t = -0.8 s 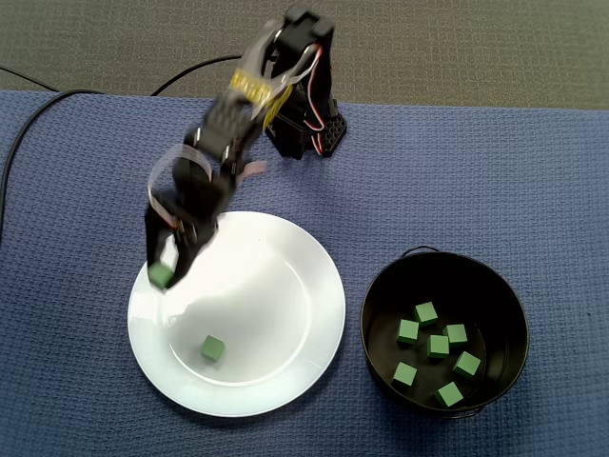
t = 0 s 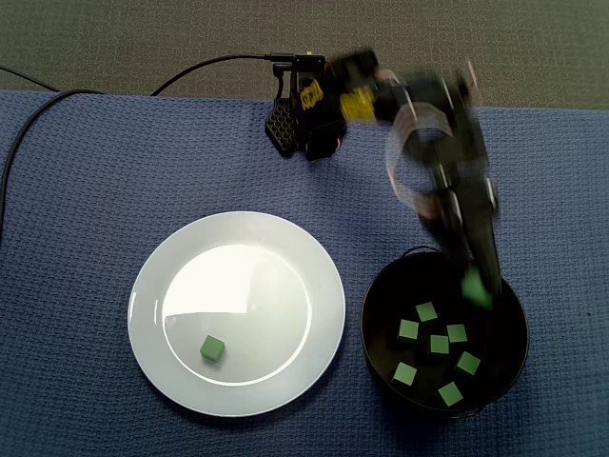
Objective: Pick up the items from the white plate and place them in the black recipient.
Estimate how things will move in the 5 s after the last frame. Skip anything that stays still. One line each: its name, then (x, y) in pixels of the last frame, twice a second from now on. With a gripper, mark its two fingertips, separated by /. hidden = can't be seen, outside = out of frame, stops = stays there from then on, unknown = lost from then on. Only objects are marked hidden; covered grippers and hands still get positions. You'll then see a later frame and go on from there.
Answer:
green cube: (478, 288) (450, 339) (433, 371) stops
green cube: (212, 348) (212, 348) (212, 348) (212, 348) (212, 349) (212, 350) (267, 326) (357, 286) (432, 261) (441, 301) (446, 326)
gripper: (470, 285)/(472, 286) (451, 330)/(455, 339) (285, 273)/(269, 290) (201, 301)/(168, 324) (220, 330)/(191, 358) (225, 337)/(210, 352) (224, 338)/(221, 340) (197, 280)/(196, 281) (424, 290)/(428, 289) (424, 332)/(437, 331) (372, 231)/(392, 227)

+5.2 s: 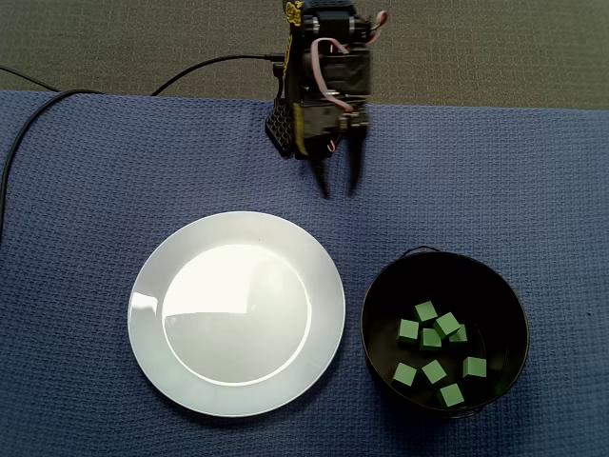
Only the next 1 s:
gripper: (322, 199)/(326, 199) (291, 204)/(291, 204) (292, 200)/(297, 201)

